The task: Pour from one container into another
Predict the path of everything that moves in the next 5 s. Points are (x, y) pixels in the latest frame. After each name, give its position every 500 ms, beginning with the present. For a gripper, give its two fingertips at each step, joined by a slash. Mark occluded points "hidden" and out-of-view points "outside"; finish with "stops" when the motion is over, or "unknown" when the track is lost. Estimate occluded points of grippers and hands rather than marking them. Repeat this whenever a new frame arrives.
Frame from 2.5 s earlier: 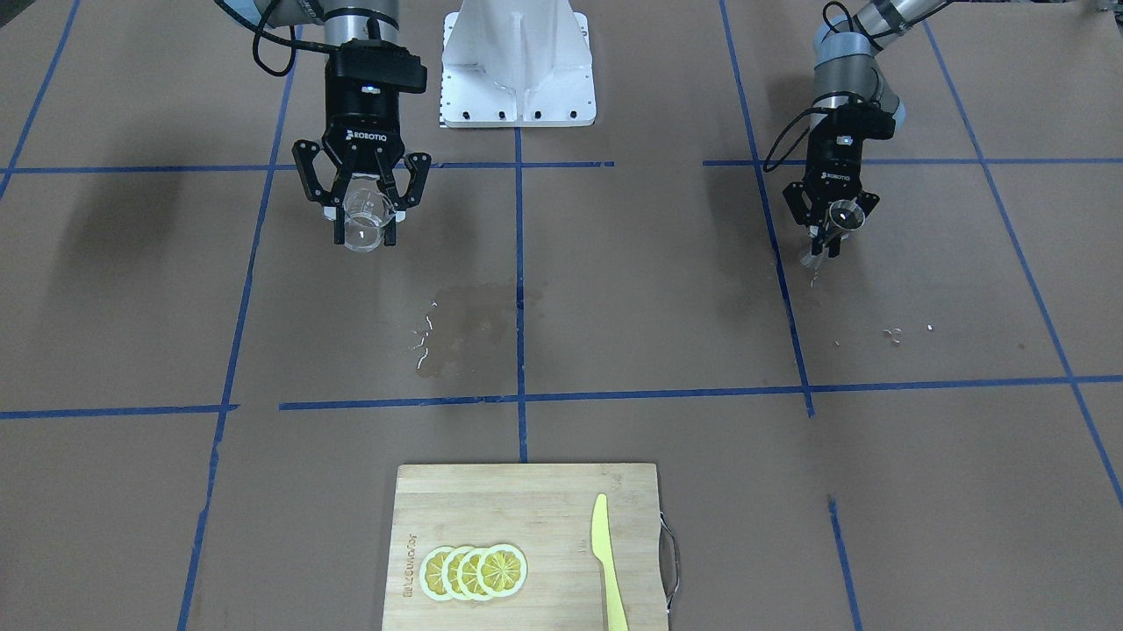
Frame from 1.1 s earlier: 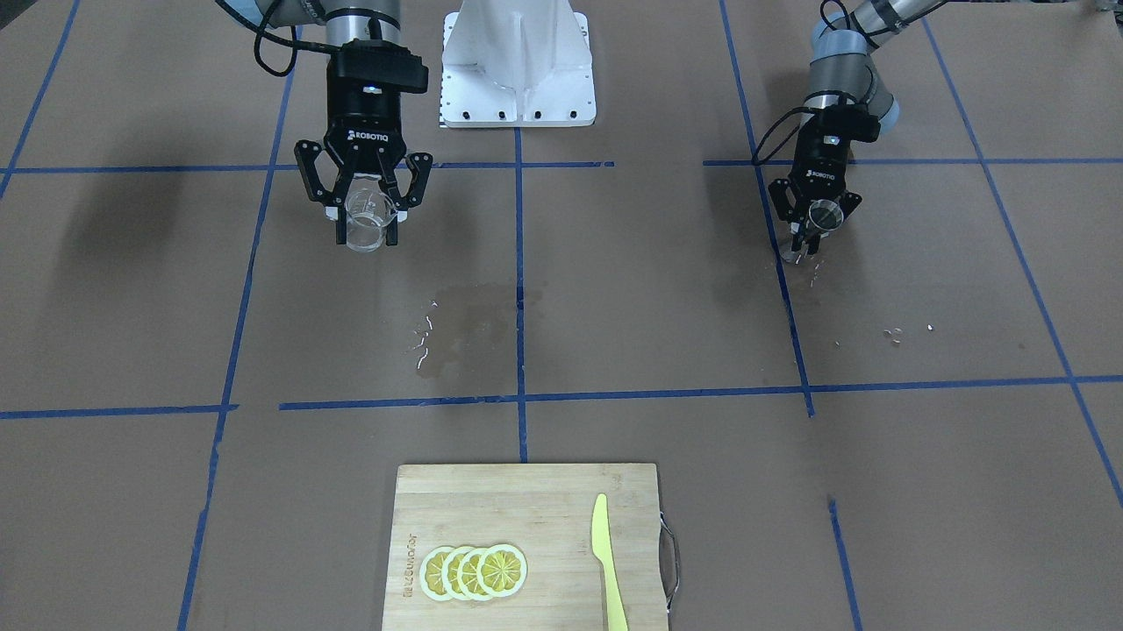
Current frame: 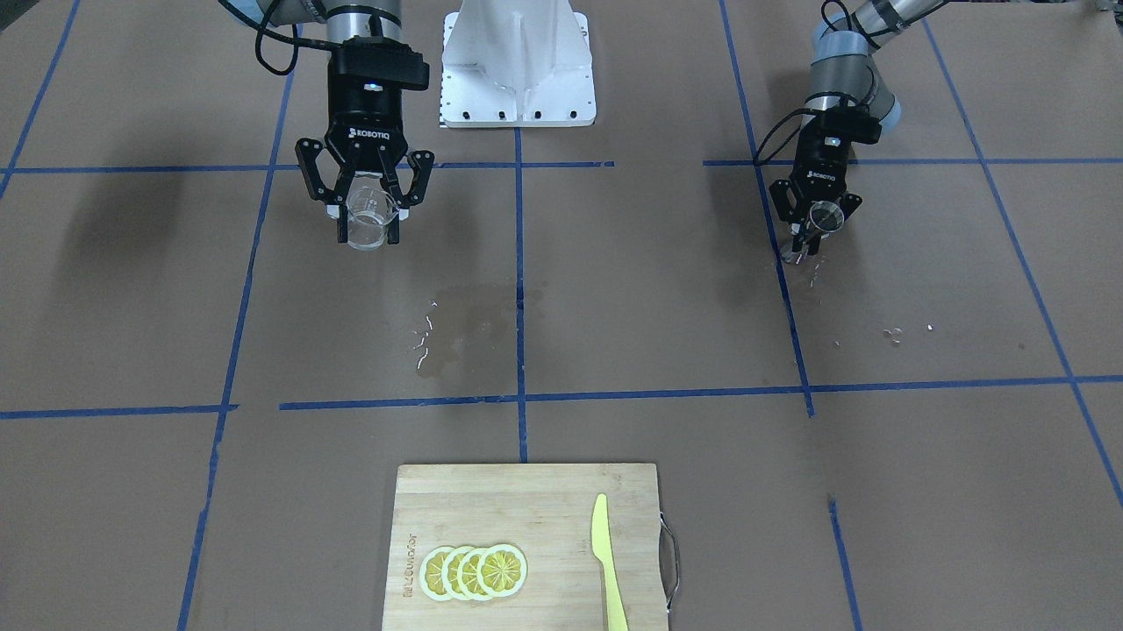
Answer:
clear glass cup: (368, 217) (368, 217) (368, 217) (368, 217) (368, 217) (368, 217) (367, 218) (361, 218) (355, 219) (344, 222) (317, 233)
robot's left gripper: (811, 255)/(798, 252) (811, 255)/(798, 253) (817, 256)/(793, 251) (822, 255)/(783, 246) (811, 250)/(772, 238) (815, 235)/(775, 220) (827, 225)/(775, 205) (837, 220)/(786, 200) (879, 207)/(826, 187) (921, 218)/(866, 199) (952, 239)/(896, 217)
robot's right gripper: (391, 247)/(348, 246) (391, 247)/(348, 246) (391, 247)/(348, 246) (392, 247)/(349, 246) (393, 247)/(350, 246) (391, 247)/(348, 246) (391, 247)/(348, 246) (391, 245)/(347, 244) (388, 245)/(343, 244) (366, 253)/(322, 252) (322, 269)/(281, 268)

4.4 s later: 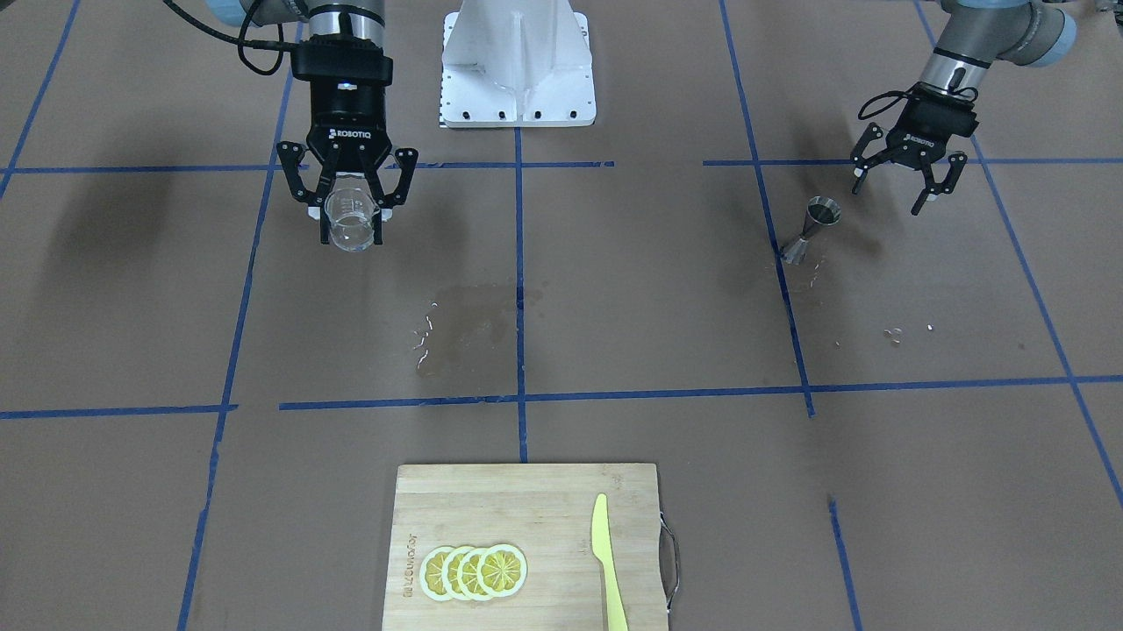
clear glass cup: (351, 219) (324, 231) (297, 242) (268, 255) (240, 268) (232, 266) (225, 263) stops
robot's left gripper: (910, 215)/(856, 195) (946, 231)/(891, 210) (986, 256)/(928, 234) (1009, 260)/(950, 238) (1002, 272)/(943, 252) stops
robot's right gripper: (375, 248)/(331, 248) (328, 269)/(286, 268) (315, 269)/(276, 268) (288, 277)/(251, 278) (258, 287)/(223, 288) (249, 282)/(215, 284) (242, 280)/(208, 282) (244, 277)/(210, 280) (260, 266)/(202, 272) (258, 257)/(196, 265) (245, 227)/(184, 240)

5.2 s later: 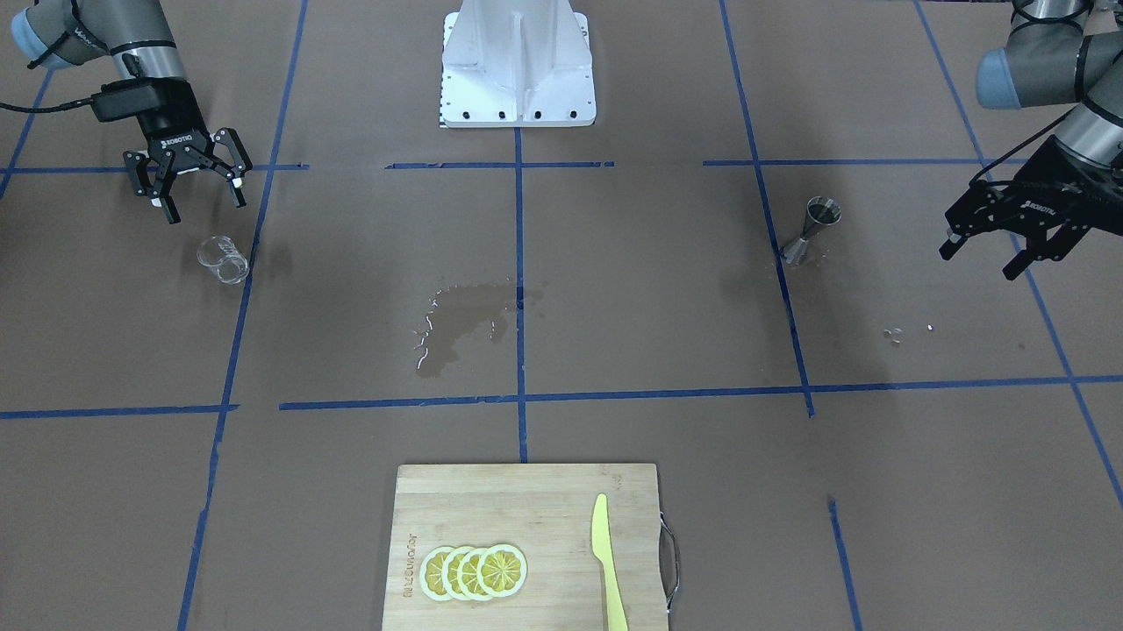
robot's left gripper: (1004, 277)/(944, 258) (1004, 277)/(944, 258) (1003, 276)/(944, 257) (1011, 279)/(951, 260) outside/(1052, 270) outside outside outside outside/(1103, 242) outside/(1101, 237) outside/(1104, 231)
robot's right gripper: (240, 210)/(179, 225) (226, 190)/(166, 206) (156, 206)/(92, 220) (49, 233)/outside outside outside outside outside outside outside outside

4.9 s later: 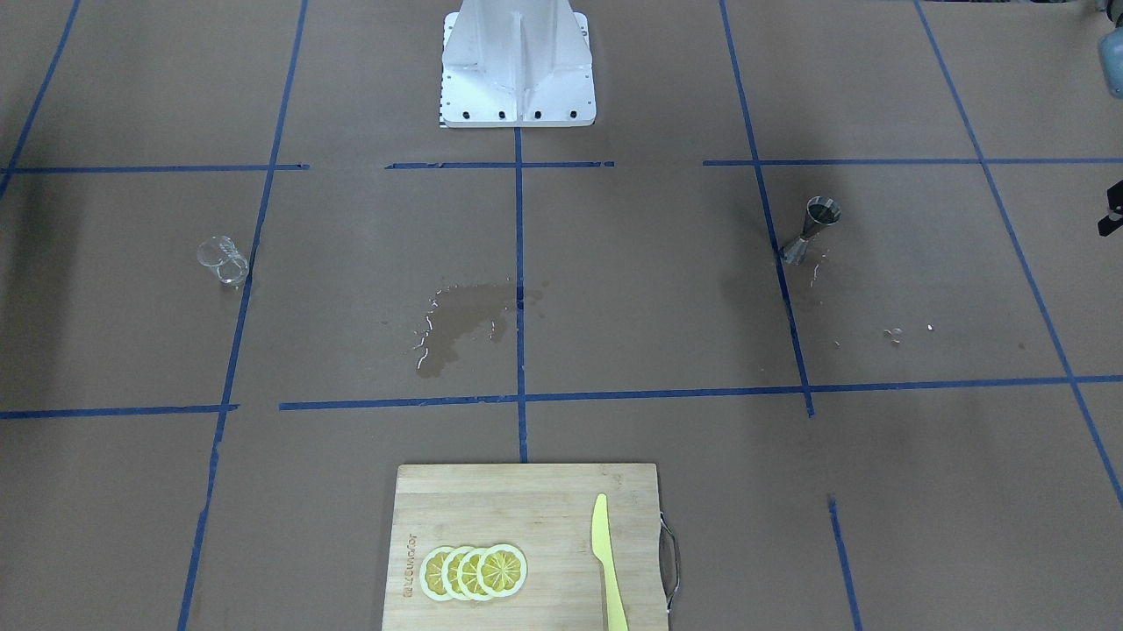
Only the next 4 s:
robot's left gripper: outside/(1104, 231) outside/(1107, 233) outside/(1111, 240) outside/(1113, 238) outside/(1116, 235) outside outside outside outside

